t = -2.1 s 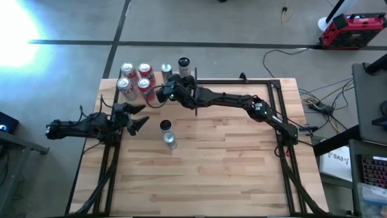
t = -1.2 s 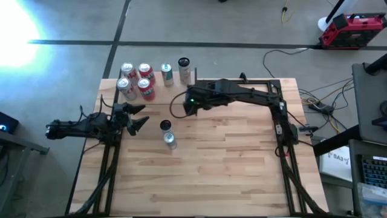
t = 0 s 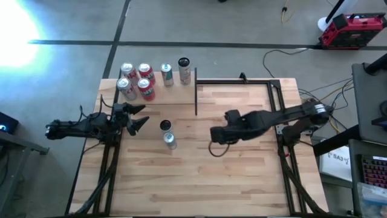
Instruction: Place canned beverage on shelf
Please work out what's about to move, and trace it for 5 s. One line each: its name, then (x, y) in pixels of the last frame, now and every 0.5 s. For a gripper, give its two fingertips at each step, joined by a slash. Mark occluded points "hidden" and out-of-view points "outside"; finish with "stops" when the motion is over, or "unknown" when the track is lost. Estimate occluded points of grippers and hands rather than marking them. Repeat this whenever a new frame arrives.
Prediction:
robot's left gripper: (146, 106)/(149, 116) (146, 106)/(149, 116) (146, 106)/(149, 116) (146, 106)/(149, 116) (146, 106)/(149, 116) (146, 106)/(149, 116) (146, 106)/(149, 116) (145, 106)/(148, 115) (148, 107)/(146, 104) (155, 111)/(158, 106) (147, 114)/(162, 114)
robot's right gripper: (215, 133)/(229, 131) (221, 133)/(230, 128) (232, 132)/(239, 125) (237, 130)/(242, 122) (240, 128)/(244, 119) stops

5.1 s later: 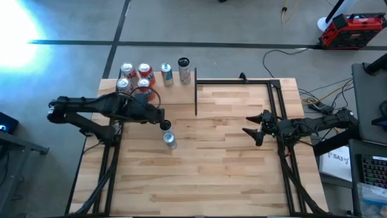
robot's left gripper: (149, 115)/(164, 115) (155, 106)/(172, 110) (158, 93)/(175, 95) (157, 79)/(175, 79) (159, 73)/(176, 73) (155, 68)/(172, 67) (156, 68)/(172, 66) (157, 68)/(173, 66) (160, 69)/(172, 67) stops

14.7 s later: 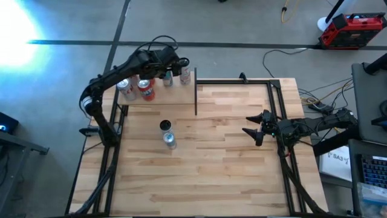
slim silver can with black lid: (167, 130) (167, 130) (167, 130) (167, 130) (167, 130) (167, 130) (167, 130) (168, 129) (170, 126) (174, 117) (178, 105)
robot's left gripper: (158, 73)/(173, 71) (159, 83)/(175, 80) (161, 99)/(178, 98) (156, 122)/(173, 121) (156, 128)/(172, 123) (159, 130)/(173, 122) (160, 131)/(173, 123) (162, 129)/(171, 125) (165, 126)/(174, 122) (168, 117)/(178, 116) (169, 104)/(179, 105)

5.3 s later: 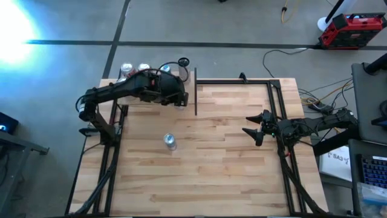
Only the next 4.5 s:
slim silver can with black lid: (178, 100) (177, 93) (176, 93) (175, 94) (174, 100) (179, 135) (185, 164) (186, 168) stops
robot's left gripper: (169, 98)/(179, 99) (167, 90)/(178, 91) (165, 88)/(176, 89) (166, 88)/(176, 89) (164, 89)/(177, 89) (164, 93)/(177, 93) (162, 102)/(175, 104) (165, 127)/(178, 128) (168, 158)/(182, 155) (177, 162)/(190, 157)

